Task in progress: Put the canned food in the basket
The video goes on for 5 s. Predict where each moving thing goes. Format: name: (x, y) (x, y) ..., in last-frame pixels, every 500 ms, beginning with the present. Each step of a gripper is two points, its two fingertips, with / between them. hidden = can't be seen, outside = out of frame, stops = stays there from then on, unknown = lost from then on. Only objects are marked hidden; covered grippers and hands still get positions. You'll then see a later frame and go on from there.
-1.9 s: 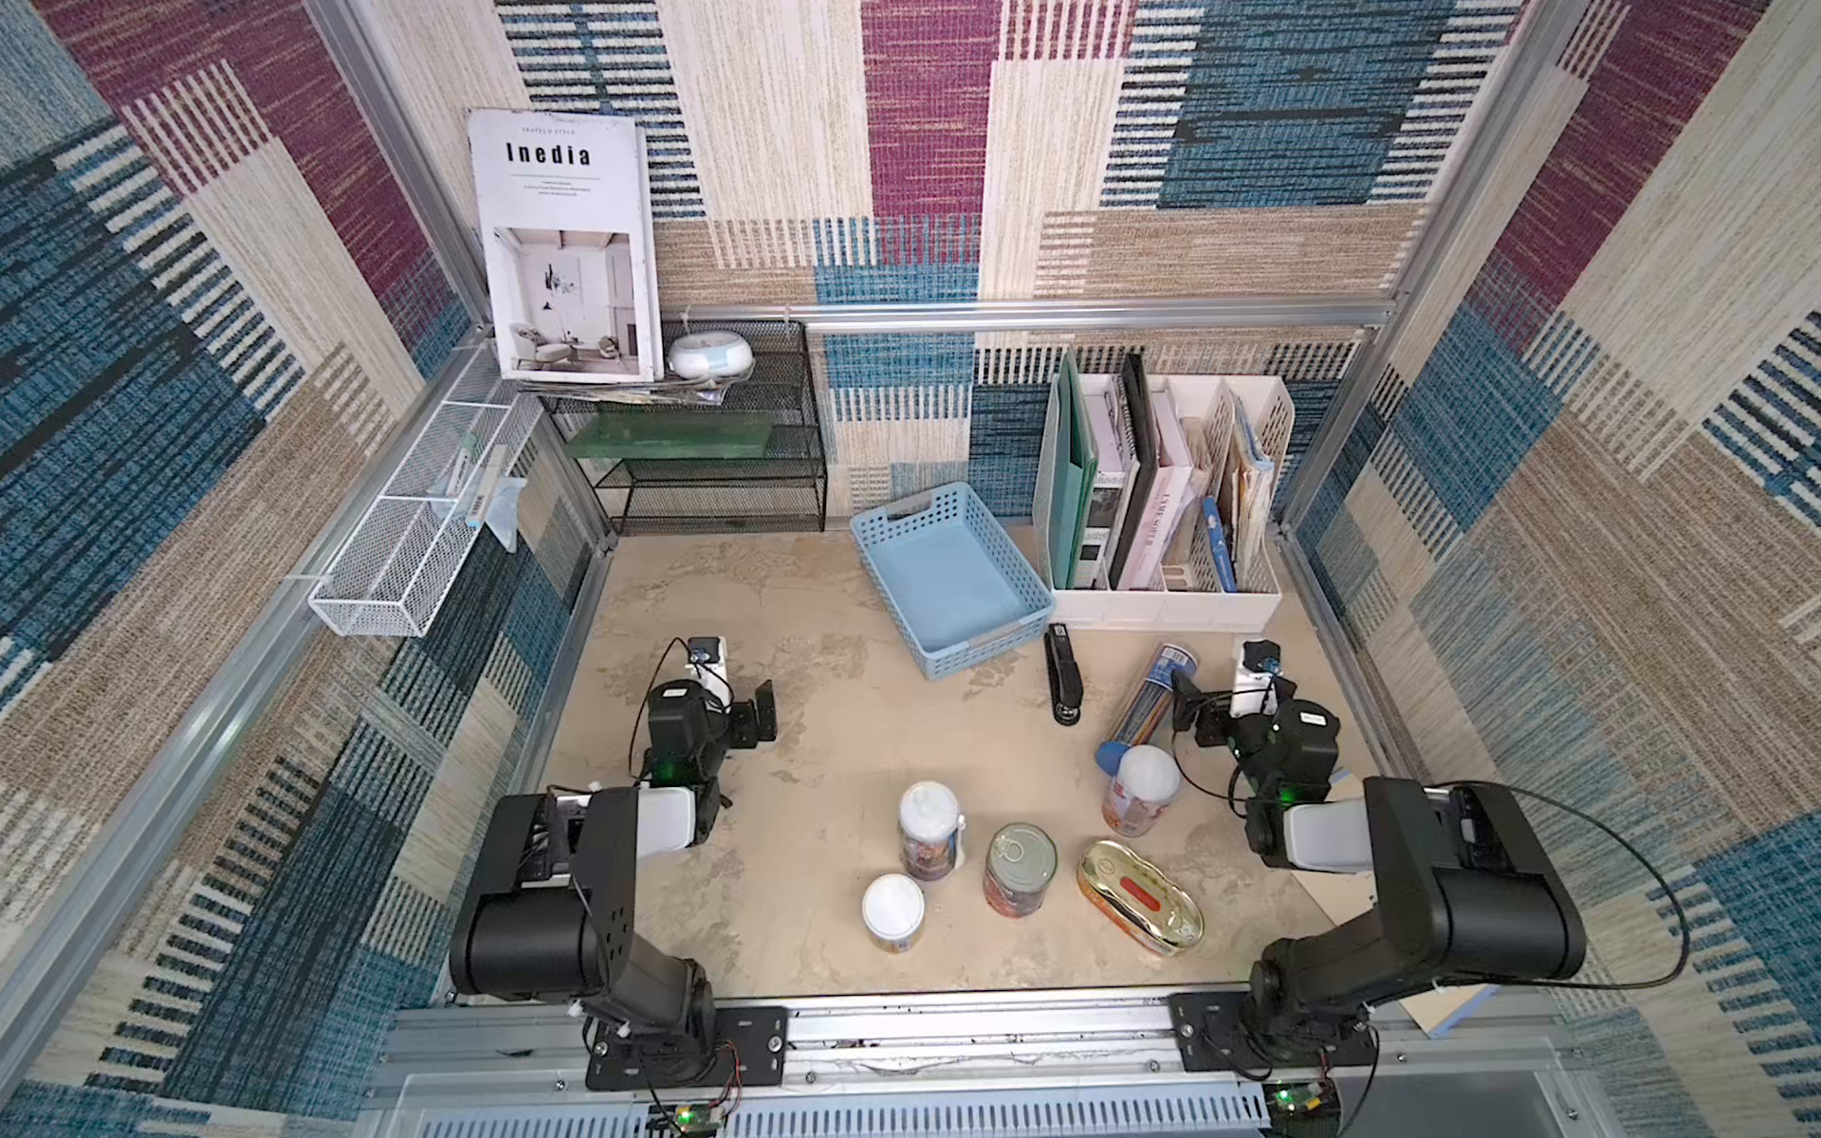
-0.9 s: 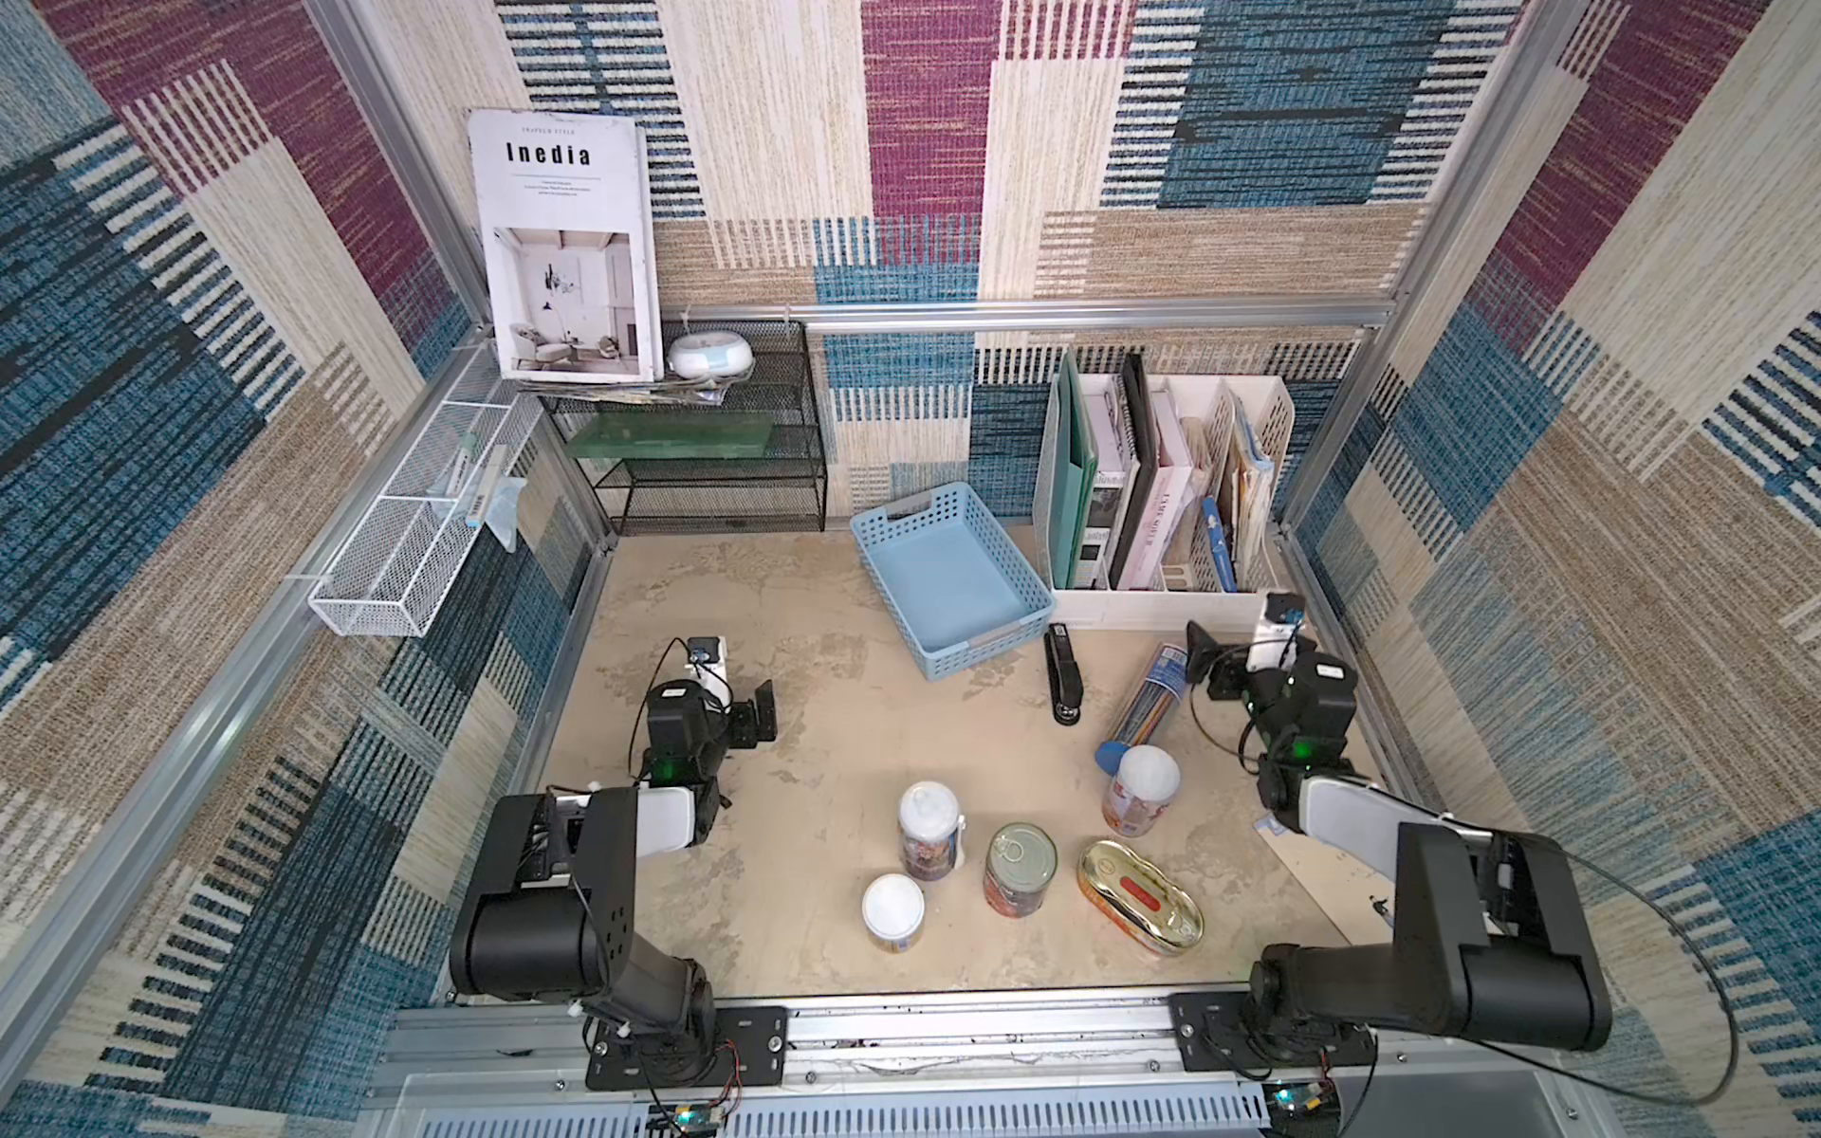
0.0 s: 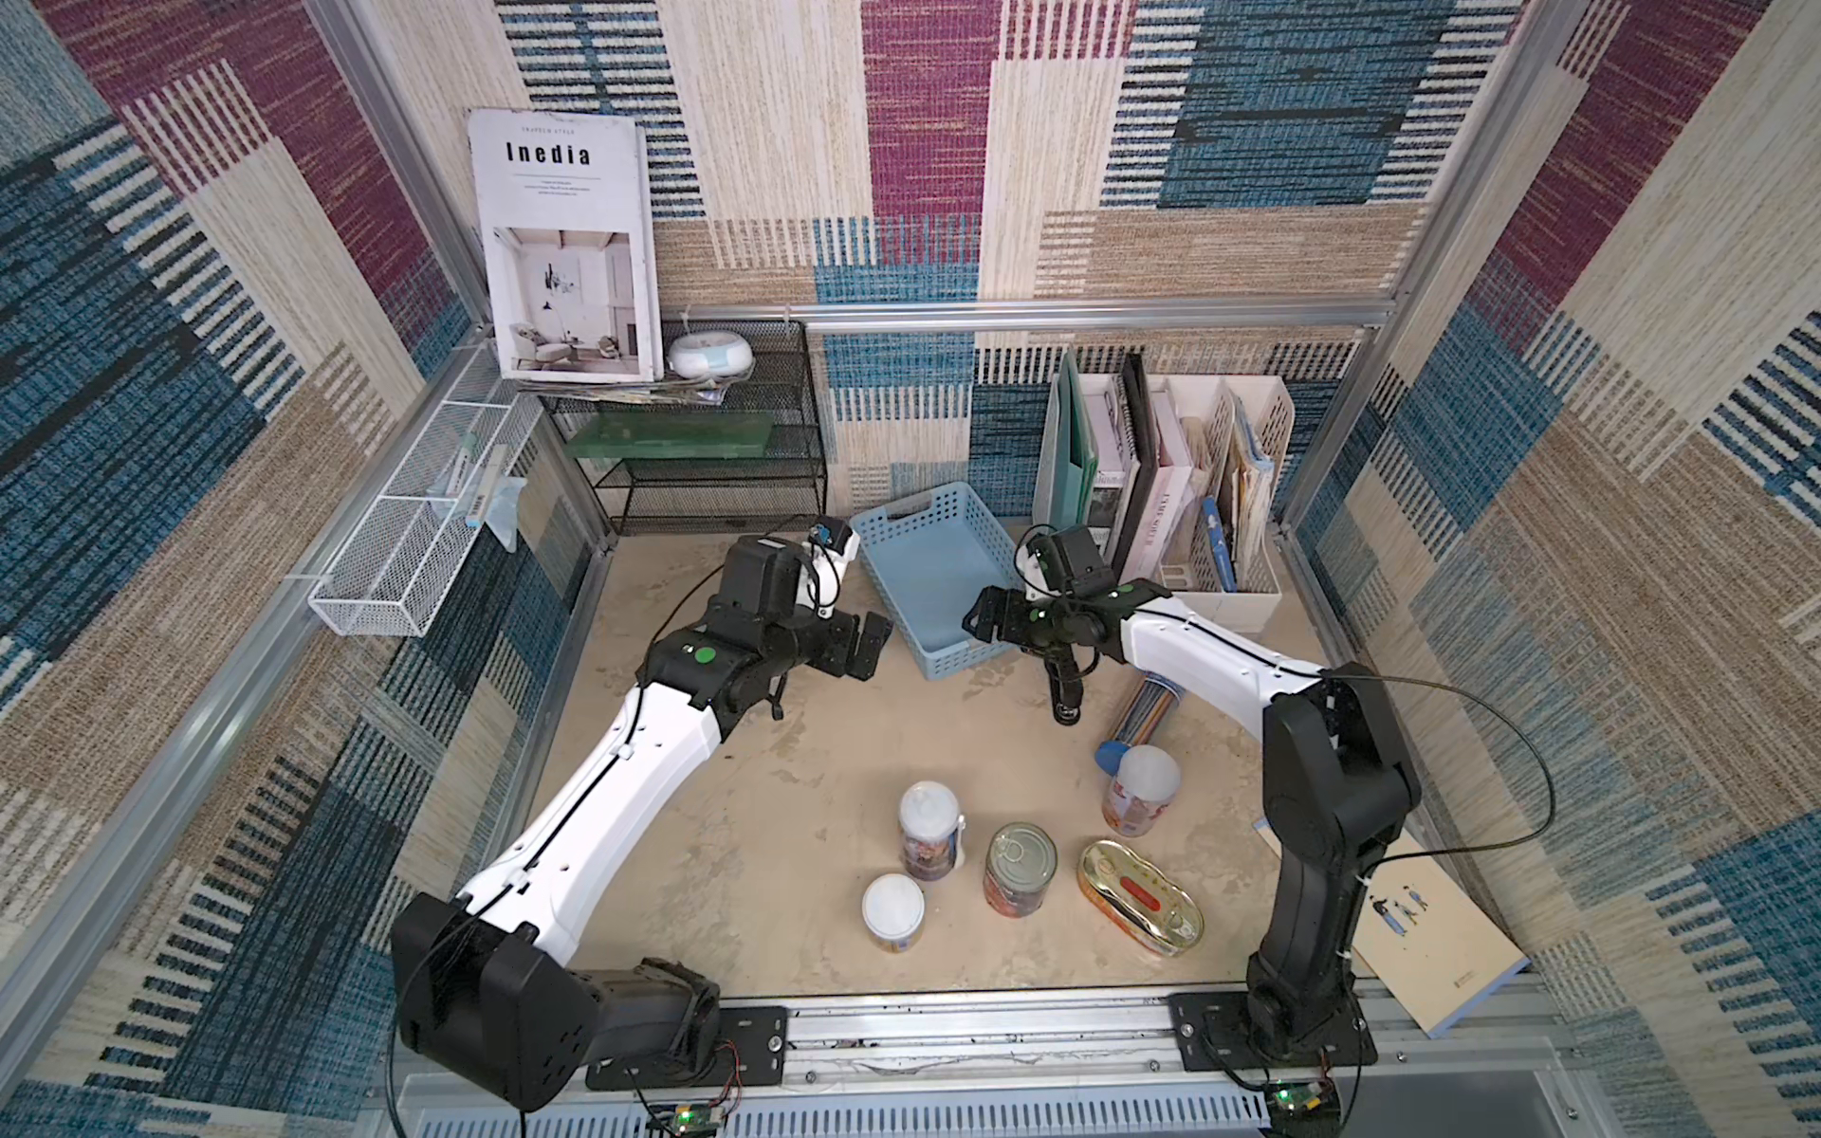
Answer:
blue plastic basket: (950, 578) (933, 566) (920, 602) (917, 686) stops
tall white-lidded can with spoon: (930, 828) (930, 828) (930, 828) (930, 828) (930, 828) (930, 828) (930, 828) (928, 828) (937, 818) (911, 729) (943, 649)
robot's left gripper: (818, 601)/(889, 627) (806, 628)/(878, 657) (797, 637)/(869, 666) (793, 676)/(864, 702) (800, 702)/(870, 726) (796, 708)/(867, 731) (796, 710)/(867, 732) (793, 710)/(865, 731) (790, 709)/(863, 730) (774, 717)/(849, 730) (785, 769)/(859, 785)
robot's right gripper: (964, 623)/(1017, 639) (947, 617)/(991, 631) (982, 636)/(996, 638) (1017, 698)/(1032, 699) (1005, 680)/(1050, 676) (974, 814)/(1019, 764) (935, 863)/(979, 796) (913, 843)/(961, 780) (924, 824)/(957, 782) (888, 742)/(926, 699) (937, 635)/(980, 609)

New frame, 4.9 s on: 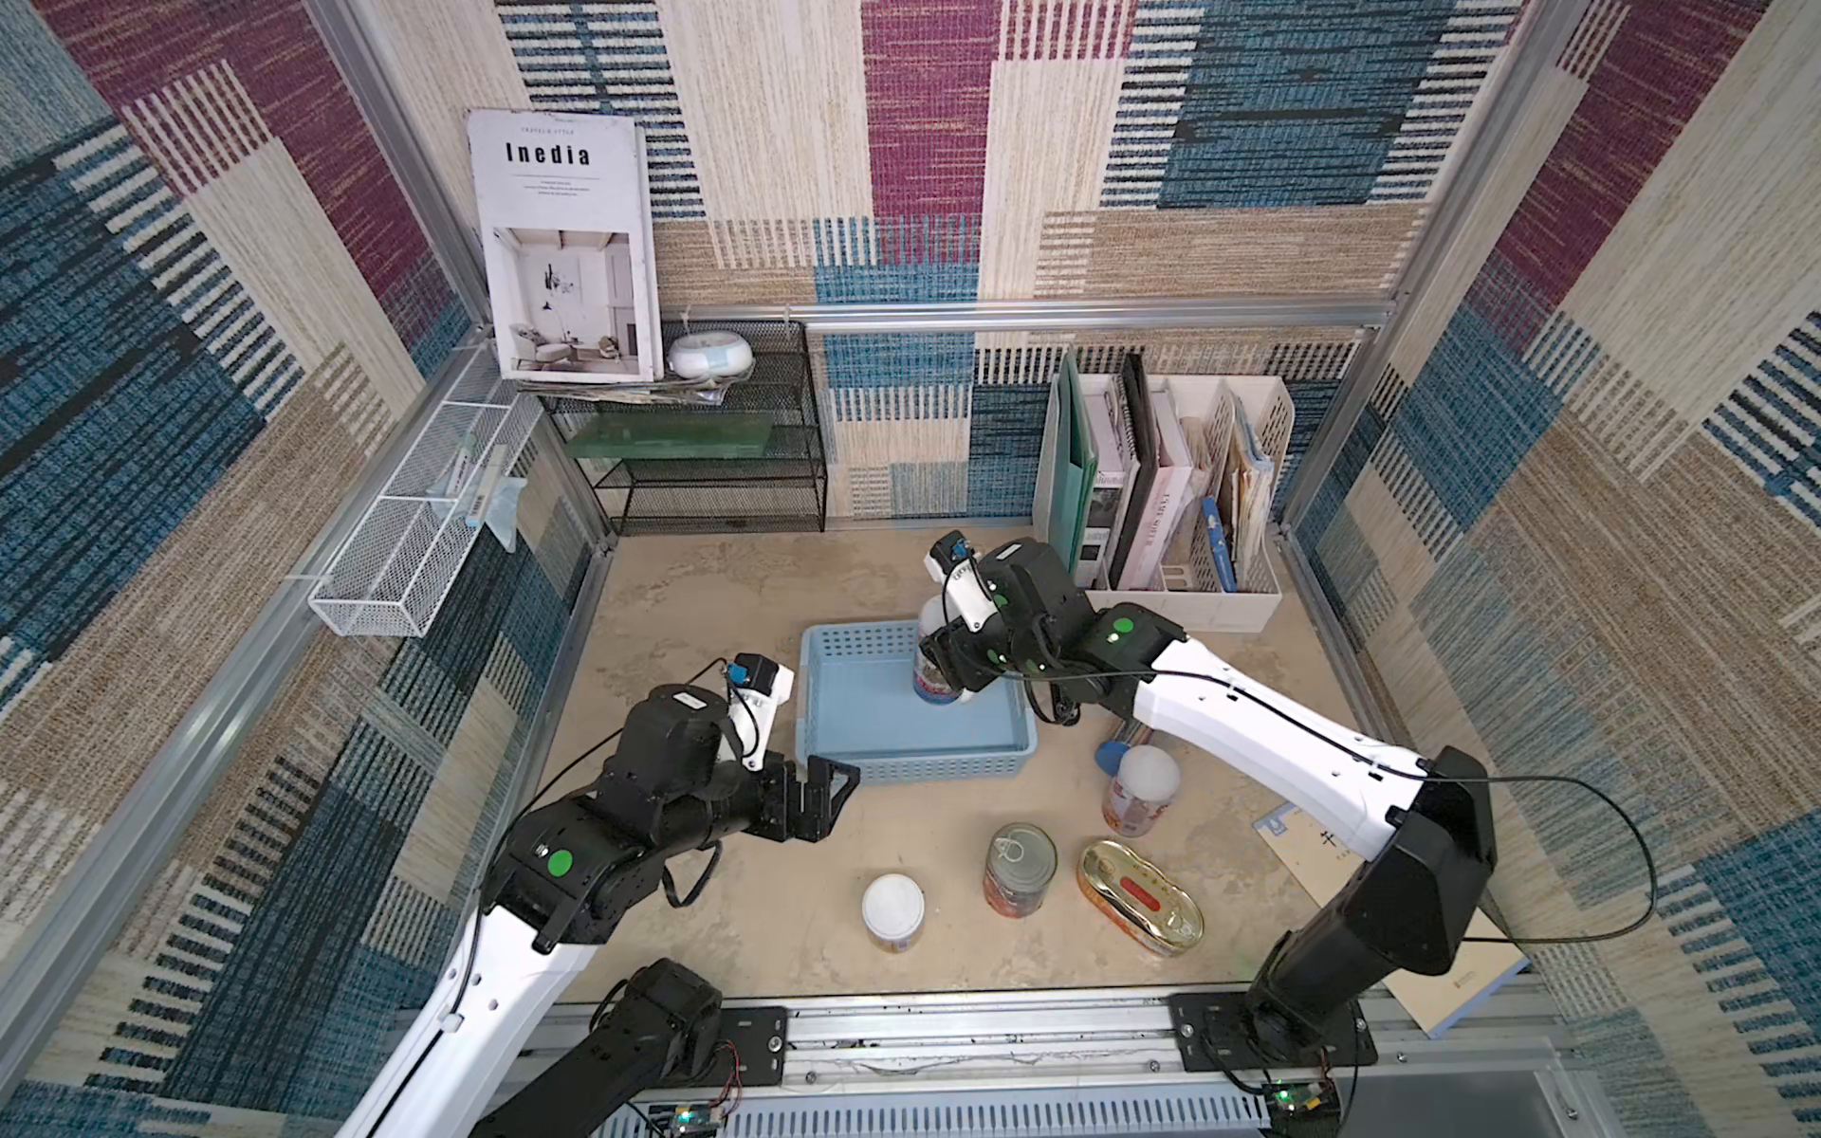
tall white-lidded can with spoon: (939, 652) (962, 640) (969, 638) stops
robot's left gripper: (783, 760)/(857, 774) (794, 786)/(873, 808) (795, 801)/(876, 823) (812, 833)/(891, 861) (828, 883)/(906, 917) (834, 895)/(912, 929) (845, 900)/(923, 938) (857, 903)/(930, 941) (877, 900)/(929, 930) (887, 833)/(942, 864) (895, 721)/(948, 749)
robot's right gripper: (925, 645)/(968, 615) (943, 627)/(984, 604) (951, 624)/(992, 604) (959, 626)/(1001, 608) (954, 629)/(1014, 605) (946, 624)/(1007, 597) (949, 624)/(1009, 596) (967, 637)/(1028, 606) (981, 654)/(1043, 623) (1003, 648)/(1069, 620) (1029, 652)/(1099, 626)

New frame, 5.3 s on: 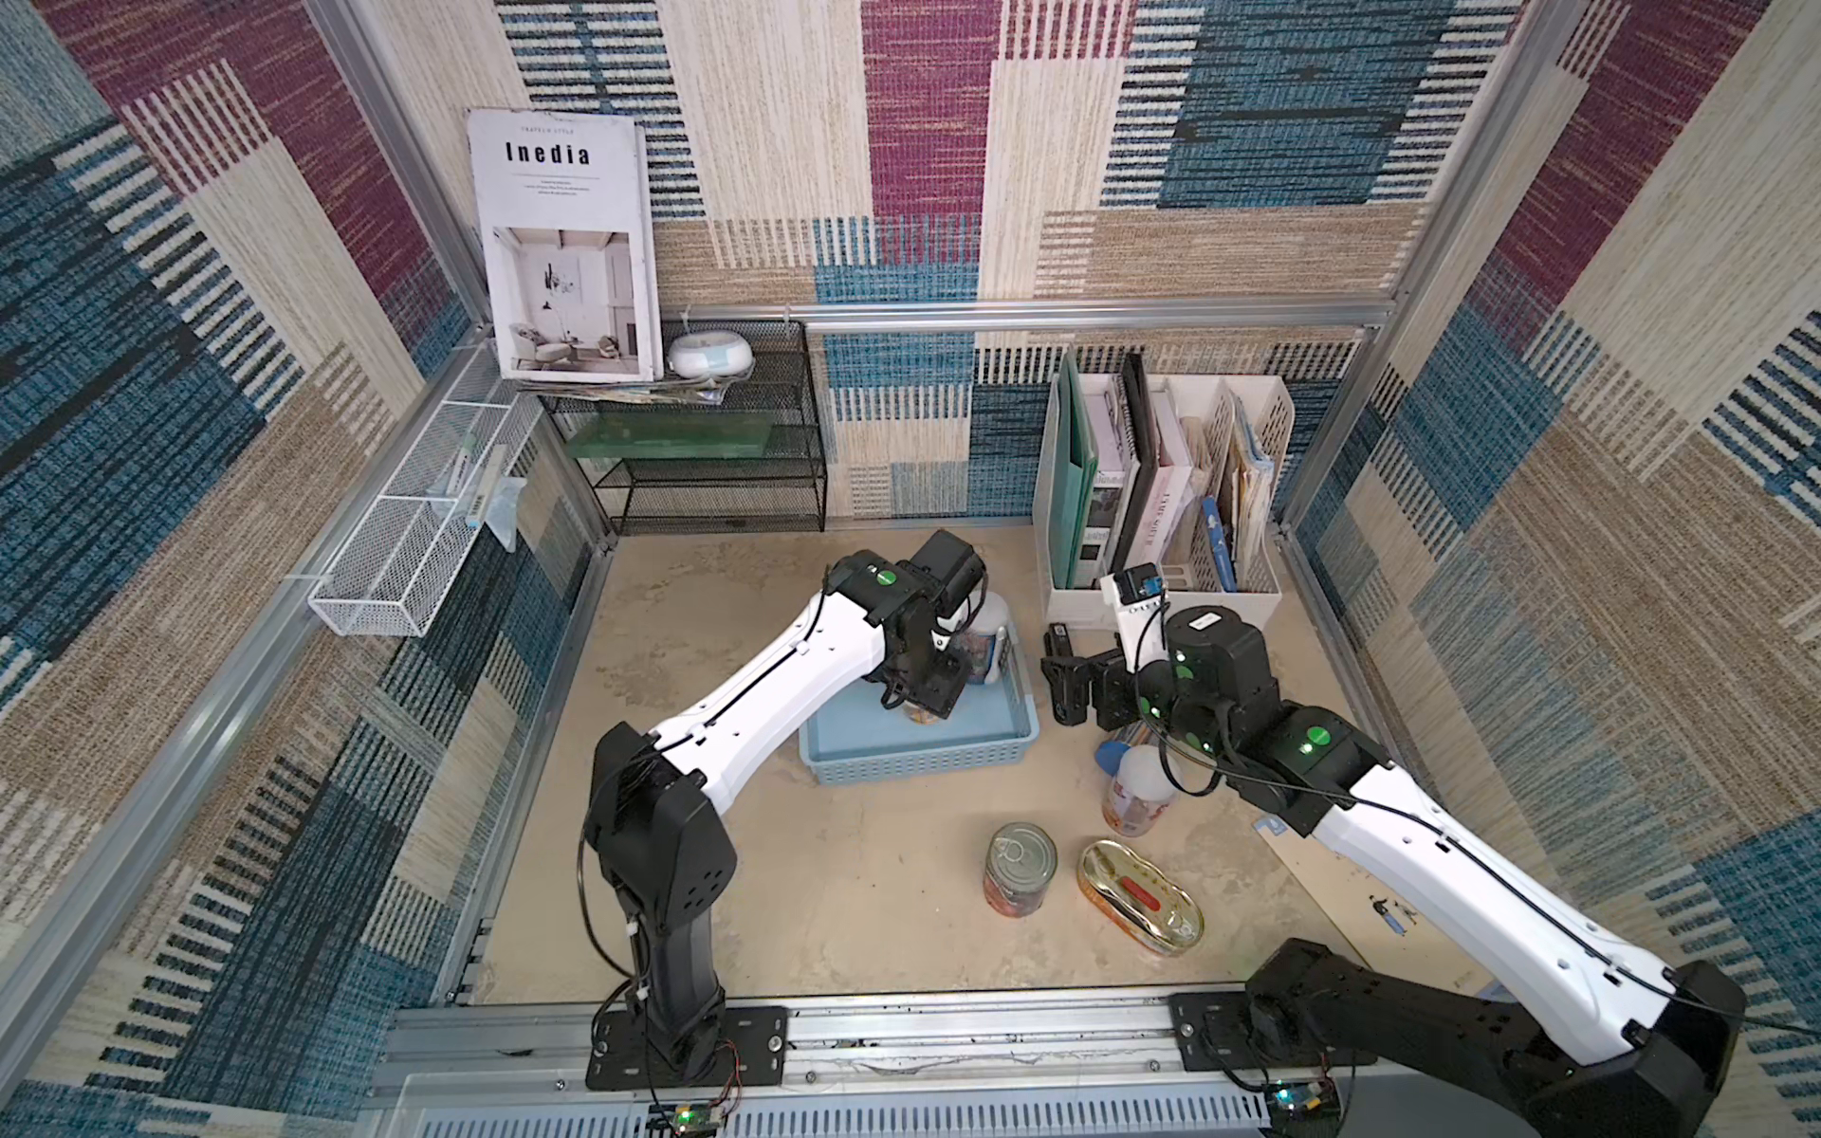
small white-lidded can: (925, 694) (882, 669) (851, 666) (837, 667) stops
red can with metal lid: (1019, 868) (1019, 868) (1019, 868) (1019, 868) (1019, 868) (1019, 868) (1019, 867) (1021, 864) (1019, 849) (969, 801) (902, 728)
robot's left gripper: (897, 678)/(947, 702) (856, 658)/(905, 675) (826, 658)/(873, 671) (812, 662)/(861, 672) (809, 648)/(878, 658) (833, 640)/(906, 652) (825, 658)/(899, 669) (810, 686)/(886, 697) (786, 726)/(864, 737) (773, 771)/(852, 779) (754, 769)/(834, 774)
robot's right gripper: (1045, 663)/(1117, 640) (1044, 689)/(1113, 667) (1036, 731)/(1096, 703) (1024, 795)/(1080, 761) (1009, 863)/(1063, 822) (1002, 879)/(1058, 836) (993, 887)/(1049, 843) (997, 869)/(1045, 833) (1000, 845)/(1044, 813) (952, 796)/(995, 761) (881, 727)/(920, 686)

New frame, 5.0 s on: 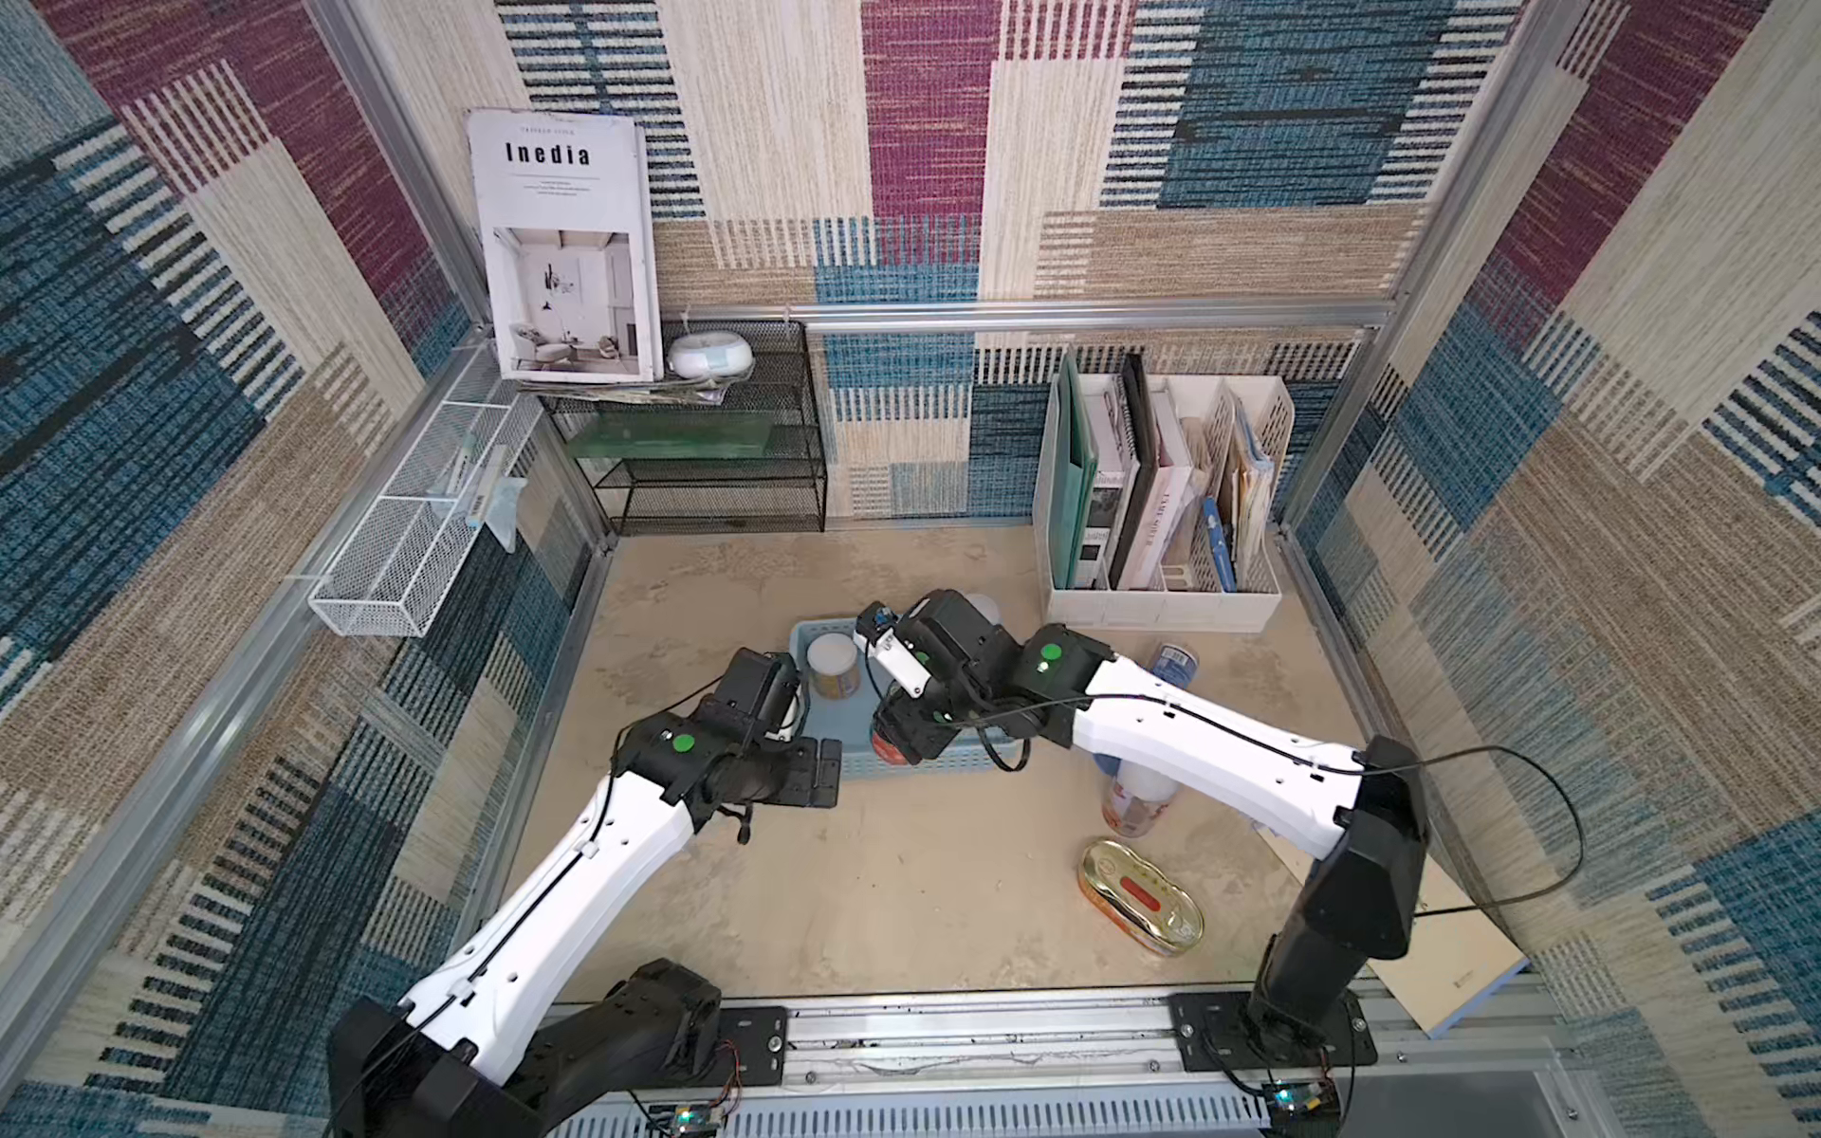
red can with metal lid: (902, 728) (852, 705) (835, 718) stops
robot's left gripper: (754, 769)/(834, 774) (725, 774)/(806, 769) (719, 778)/(800, 771) (718, 777)/(799, 770) (772, 761)/(851, 778) (943, 784)/(1013, 848) (1089, 787)/(1152, 863) (1130, 772)/(1193, 840) (1122, 769)/(1182, 831) (1122, 777)/(1167, 822) (1128, 787)/(1152, 812)
robot's right gripper: (881, 727)/(920, 686) (826, 700)/(861, 660) (813, 722)/(844, 684) (797, 728)/(841, 678) (853, 644)/(906, 604) (1031, 629)/(1097, 614) (1127, 623)/(1198, 627) (1145, 640)/(1217, 646) (1143, 646)/(1214, 651) stops

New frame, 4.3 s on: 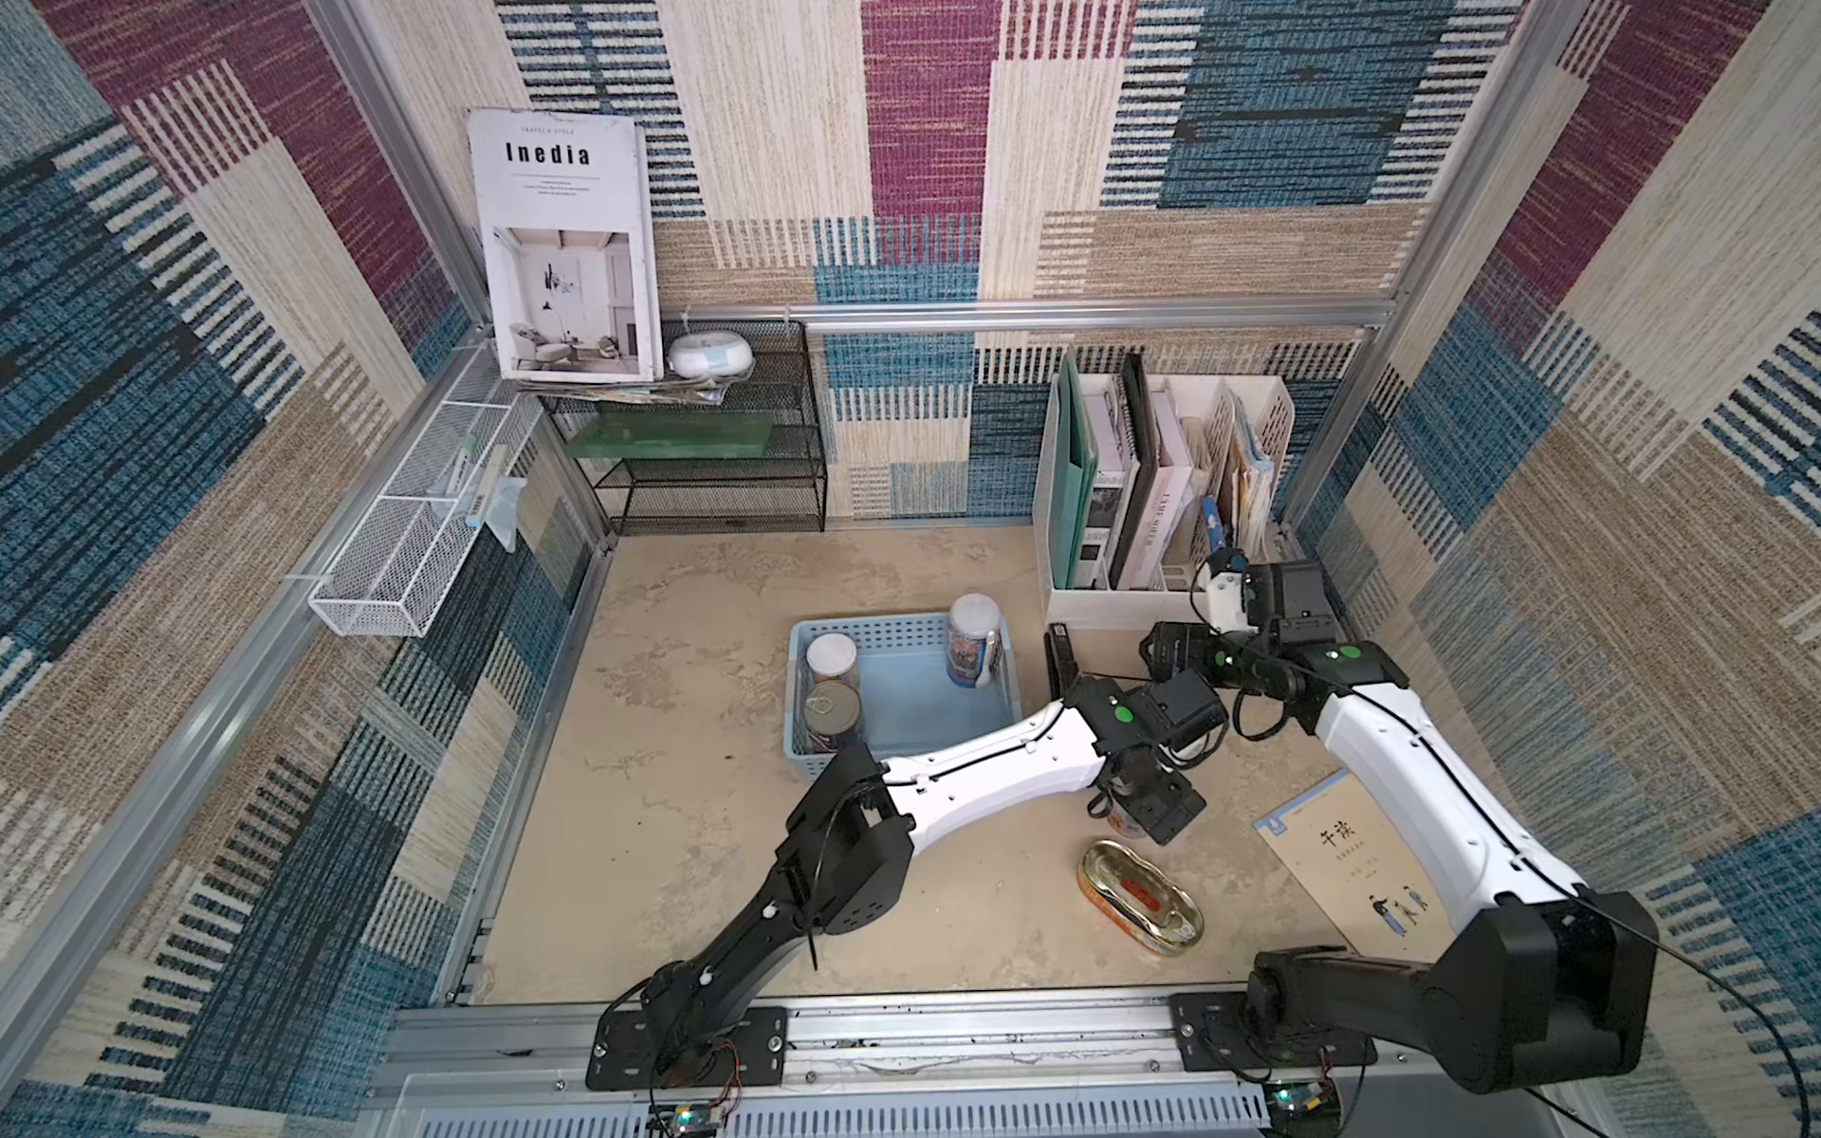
pink can with plastic lid: (1141, 788) (1144, 791) (1147, 795) (1149, 797) (1146, 794) (1143, 794) (1142, 779) (1141, 771) hidden (962, 714) (939, 699)
robot's left gripper: (1121, 769)/(1177, 824) (1127, 789)/(1156, 819) (1126, 784)/(1149, 808) (1124, 774)/(1147, 798) (1128, 767)/(1189, 830) (1137, 766)/(1189, 819) (1131, 771)/(1171, 813) (1122, 721)/(1168, 766) (1054, 726)/(1093, 775) (945, 694)/(994, 728) (911, 679)/(960, 706)

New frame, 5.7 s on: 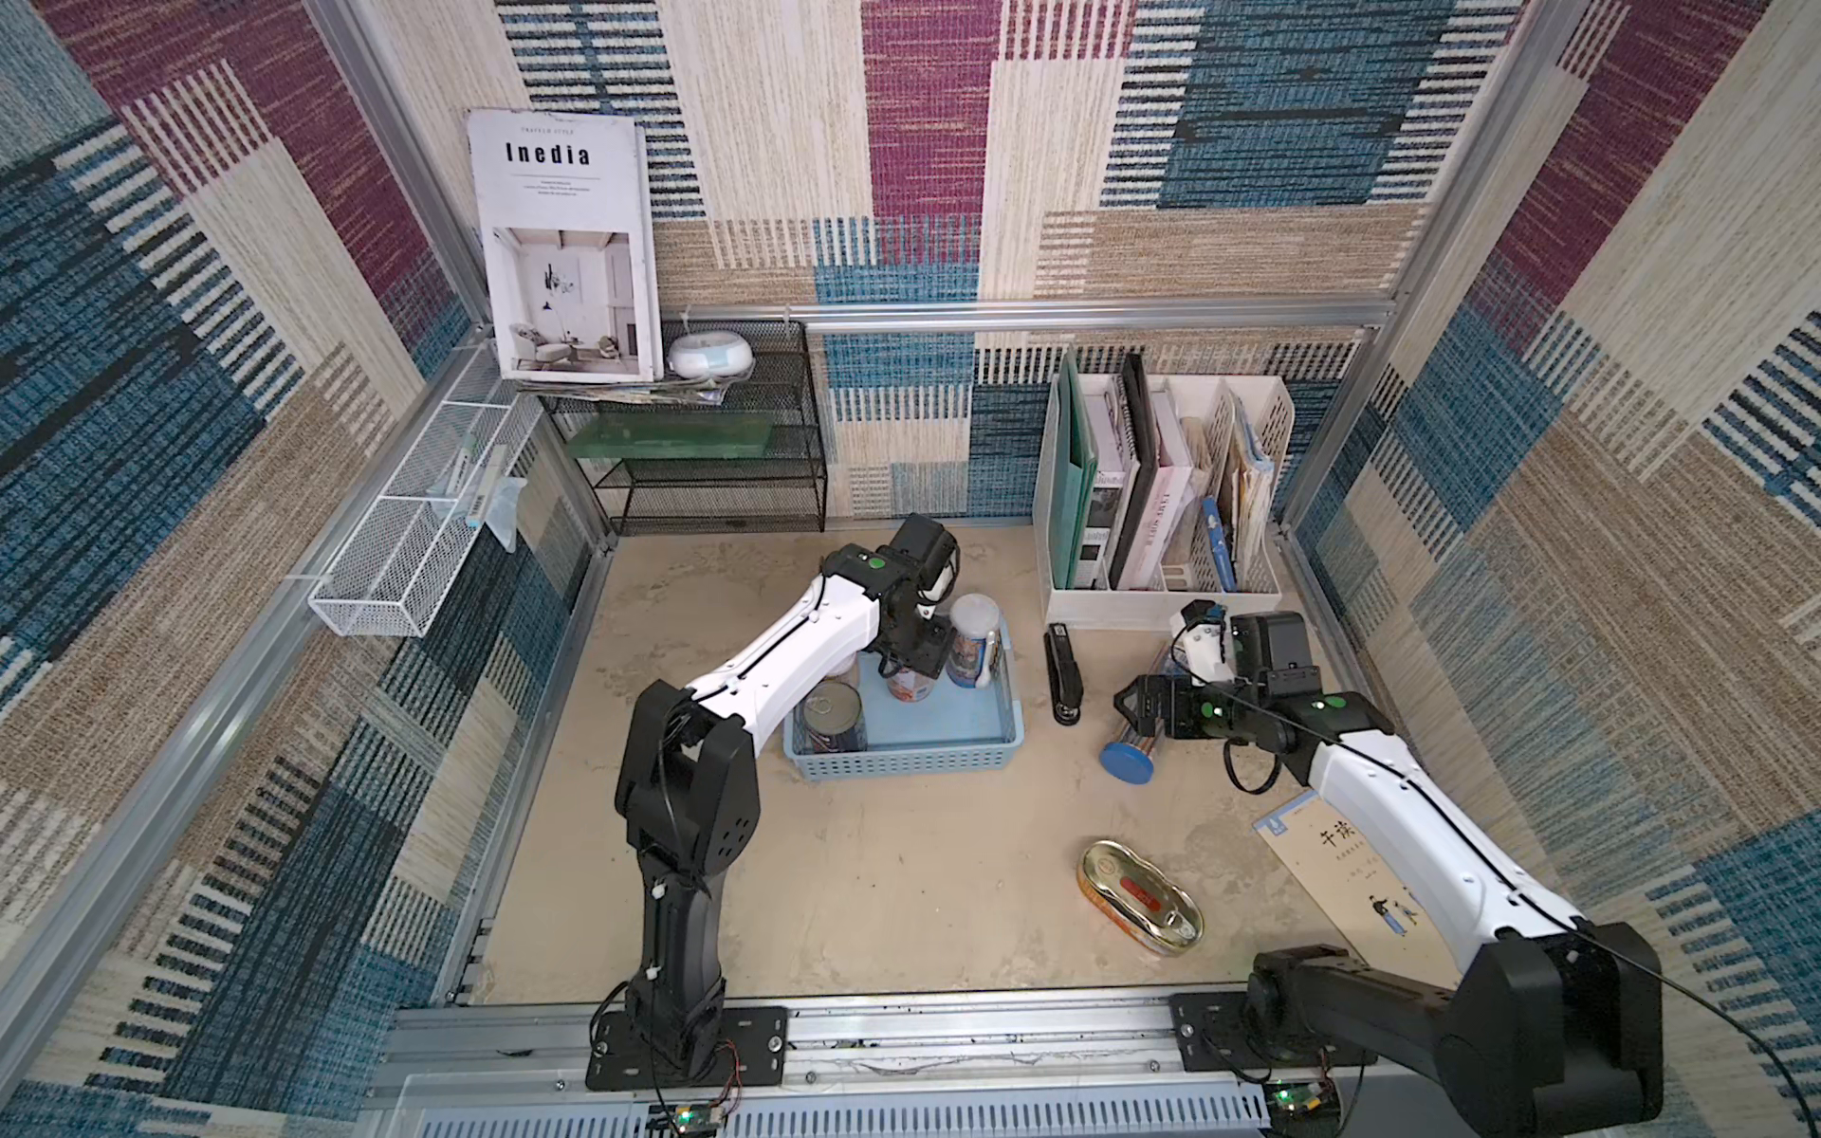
robot's left gripper: (891, 643)/(936, 660) (883, 637)/(927, 652) (872, 634)/(937, 653) (892, 637)/(962, 660) (975, 765)/(1037, 824) (1111, 841)/(1117, 934) (1155, 873)/(1128, 955) (1166, 864)/(1136, 940) (1152, 857)/(1125, 929) (1146, 863)/(1133, 911) (1131, 854)/(1123, 901)
robot's right gripper: (1116, 701)/(1178, 702) (1095, 738)/(1157, 735) (1062, 740)/(1127, 727) (1103, 788)/(1174, 798) (1114, 787)/(1184, 808) (1146, 692)/(1210, 721) stops

